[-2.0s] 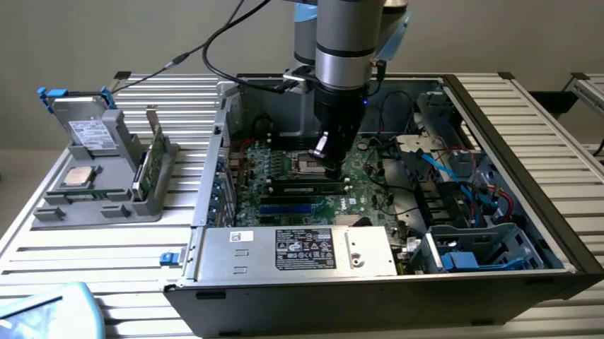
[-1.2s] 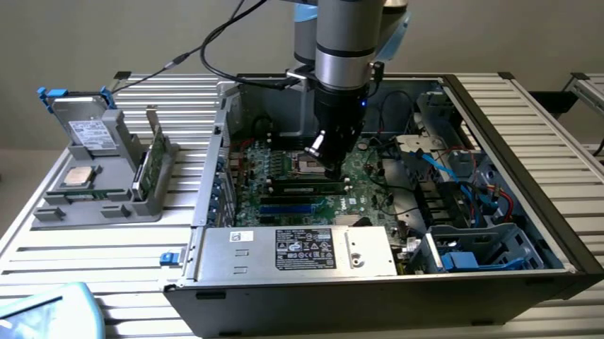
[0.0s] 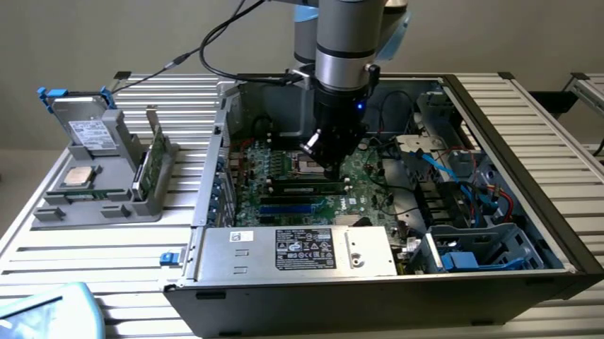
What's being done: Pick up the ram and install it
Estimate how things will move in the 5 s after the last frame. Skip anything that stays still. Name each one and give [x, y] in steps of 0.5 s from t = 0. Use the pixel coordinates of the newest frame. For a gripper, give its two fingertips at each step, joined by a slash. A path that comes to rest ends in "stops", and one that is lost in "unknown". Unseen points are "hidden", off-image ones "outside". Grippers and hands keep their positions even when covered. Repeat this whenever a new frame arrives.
gripper: [331, 177]/[330, 177] [330, 177]/[330, 177] [329, 177]/[329, 177] [329, 178]/[329, 178] [328, 178]/[328, 178] [328, 178]/[328, 178] [327, 178]/[327, 178] [327, 178]/[327, 178] [327, 178]/[326, 178] [325, 177]/[325, 177] [319, 174]/[318, 174]

